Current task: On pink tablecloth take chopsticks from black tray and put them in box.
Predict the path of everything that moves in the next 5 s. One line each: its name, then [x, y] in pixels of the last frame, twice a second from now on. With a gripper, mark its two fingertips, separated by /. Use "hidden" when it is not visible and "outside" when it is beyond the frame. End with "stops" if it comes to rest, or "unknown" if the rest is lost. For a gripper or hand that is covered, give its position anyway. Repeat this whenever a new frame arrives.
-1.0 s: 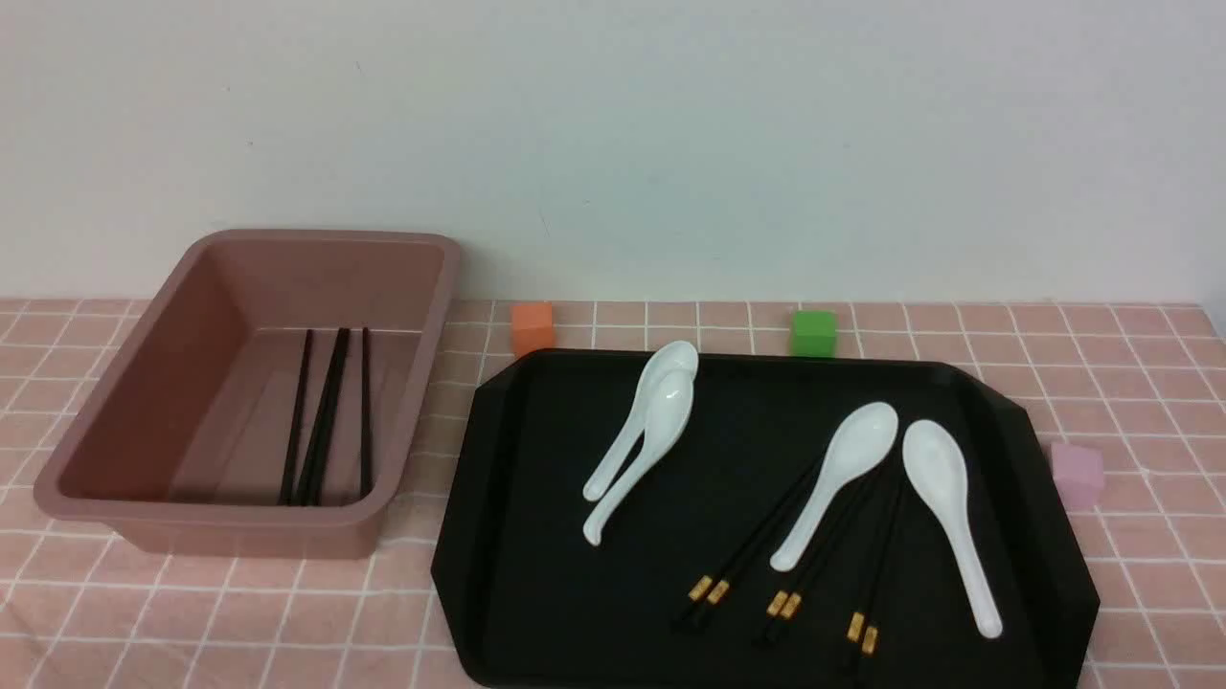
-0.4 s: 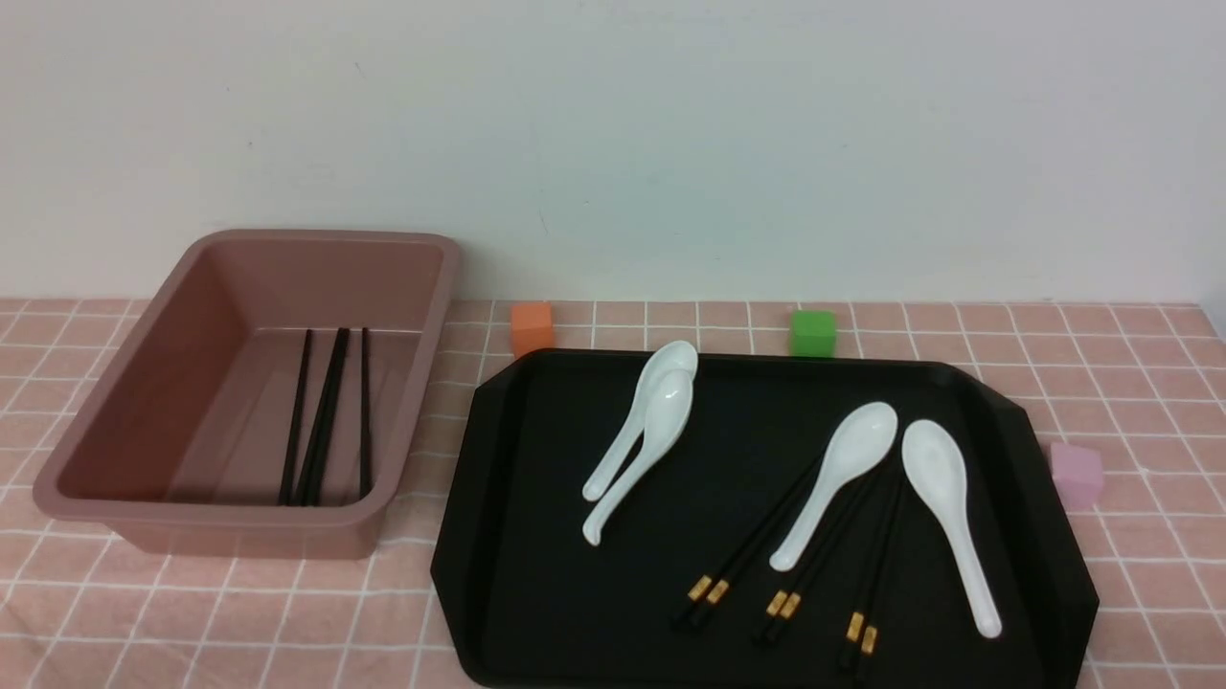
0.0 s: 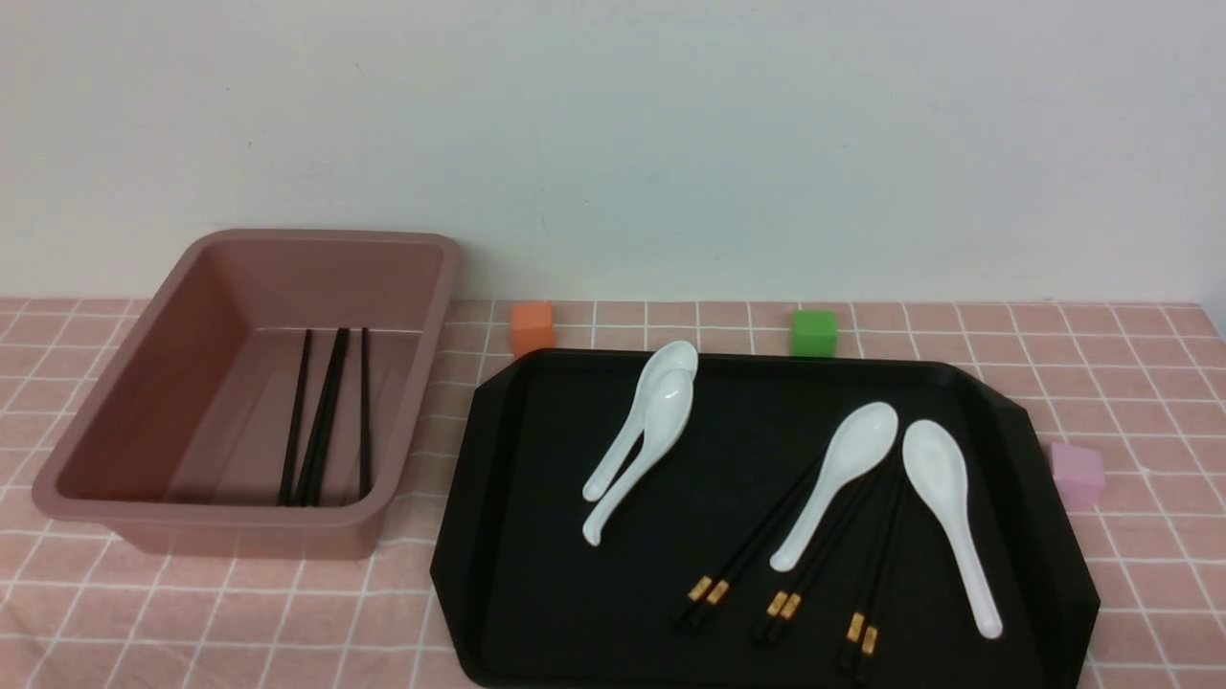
black chopstick pair with gold bands: [881, 557] [881, 557] [881, 557] [881, 557] [881, 557] [880, 557] [870, 557] [895, 465] [376, 274] [322, 380] [304, 422]
white ceramic spoon: [841, 477] [841, 477] [841, 477] [841, 477] [838, 478] [834, 478] [776, 461] [818, 465] stops
robot's right gripper: outside outside outside [878, 610]/[897, 610] [835, 599]/[905, 607] [836, 603]/[890, 609] [860, 603]/[883, 604] [882, 509]/[908, 510] [380, 347]/[405, 344] [288, 366]/[353, 354] [313, 20]/[388, 22]

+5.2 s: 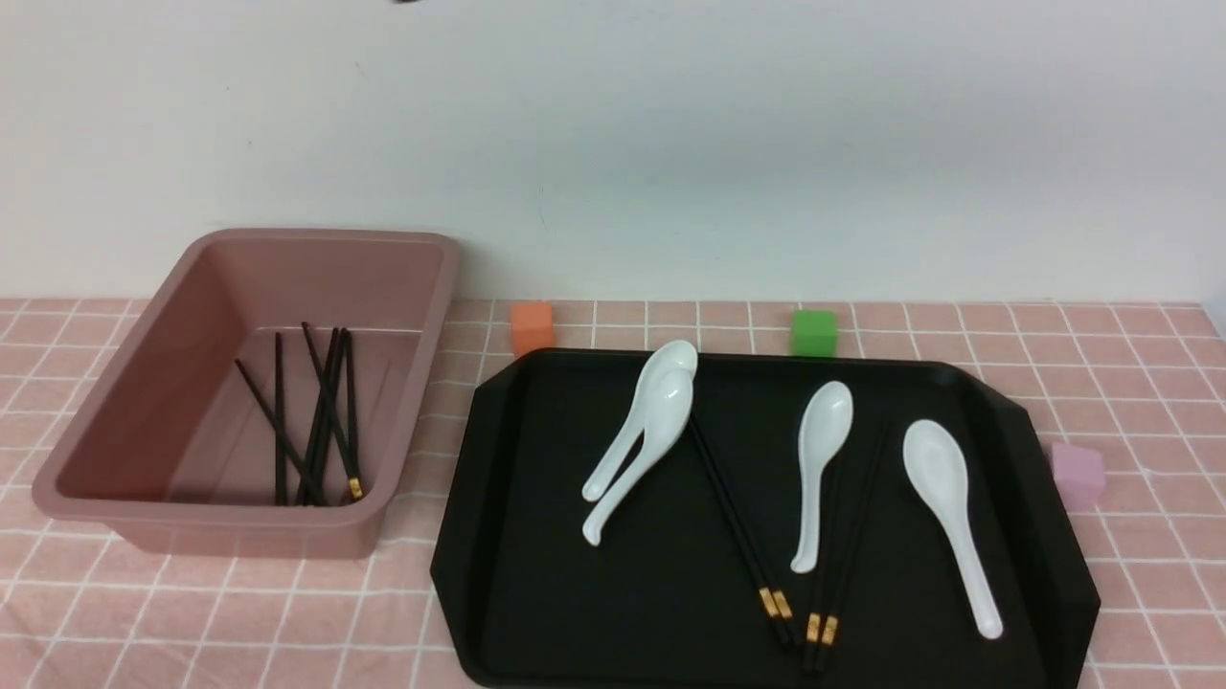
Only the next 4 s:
robot's right gripper: outside [888, 163]/[892, 161] outside outside outside outside stops

